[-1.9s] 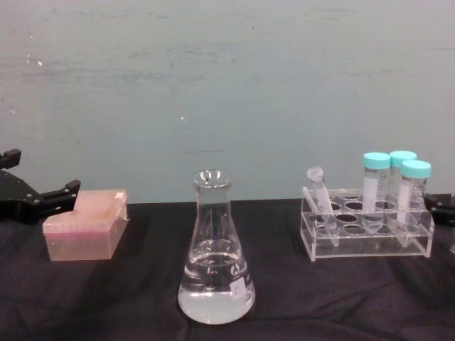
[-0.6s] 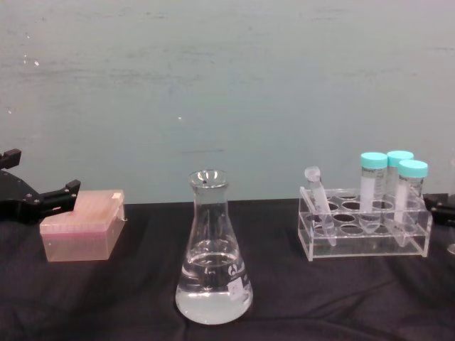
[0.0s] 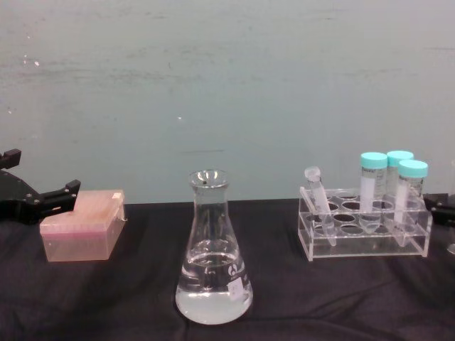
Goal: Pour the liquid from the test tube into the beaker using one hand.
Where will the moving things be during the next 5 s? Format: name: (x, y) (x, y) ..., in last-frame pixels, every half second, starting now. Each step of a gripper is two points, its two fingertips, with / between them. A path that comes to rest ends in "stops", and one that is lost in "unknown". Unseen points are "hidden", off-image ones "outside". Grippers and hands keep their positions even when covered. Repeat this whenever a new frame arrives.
right gripper: (426, 199)/(454, 164) (426, 199)/(454, 164) (406, 190)/(449, 156) (353, 177)/(398, 140) (315, 184)/(354, 144) (302, 191)/(339, 152) (299, 197)/(336, 160) (299, 203)/(336, 165) (303, 200)/(333, 169) (308, 193)/(328, 175) (313, 189)/(327, 178)

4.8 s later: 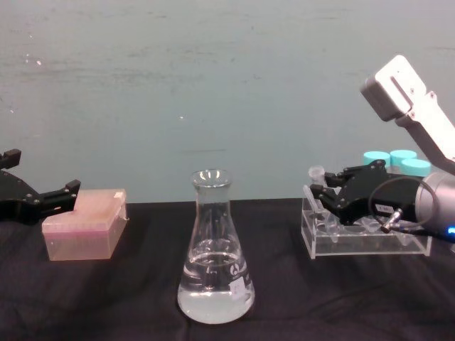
small clear test tube: (325, 204) (325, 204) (324, 203) (324, 194) (322, 163) (304, 129) (280, 127) (268, 135) (257, 139) (250, 139) (247, 141)
right gripper: (313, 189)/(326, 178) (313, 189)/(327, 178) (312, 188)/(326, 177) (313, 179)/(326, 169) (311, 149)/(326, 138) (293, 117)/(308, 104) (267, 121)/(279, 104) (252, 135)/(260, 116) (241, 143)/(247, 122) (233, 147)/(237, 124) (232, 151)/(234, 129)

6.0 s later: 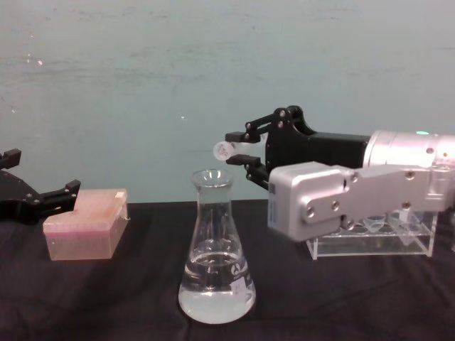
small clear test tube: (242, 145) (241, 145) (239, 144) (238, 143) (236, 139) (234, 138) (236, 135) (257, 135) (291, 139) (325, 143) (335, 159)
right gripper: (228, 160)/(227, 137) (227, 161)/(225, 138) (226, 161)/(223, 140) (225, 161)/(222, 140) (225, 159)/(221, 137) (225, 159)/(220, 137) (224, 154)/(220, 132) (244, 146)/(245, 126) (279, 138)/(287, 122) (314, 130)/(329, 119) (326, 142)/(341, 133)

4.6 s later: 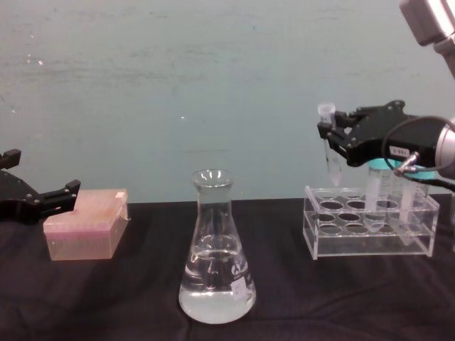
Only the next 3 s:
small clear test tube: (331, 143) (336, 163) (333, 168) (331, 175) (331, 181) (328, 196) (326, 205)
right gripper: (321, 129)/(337, 118) (327, 145)/(343, 136) (326, 150)/(341, 142) (323, 156)/(339, 148) (323, 163)/(338, 155) (321, 166)/(338, 155) (320, 167)/(338, 156)

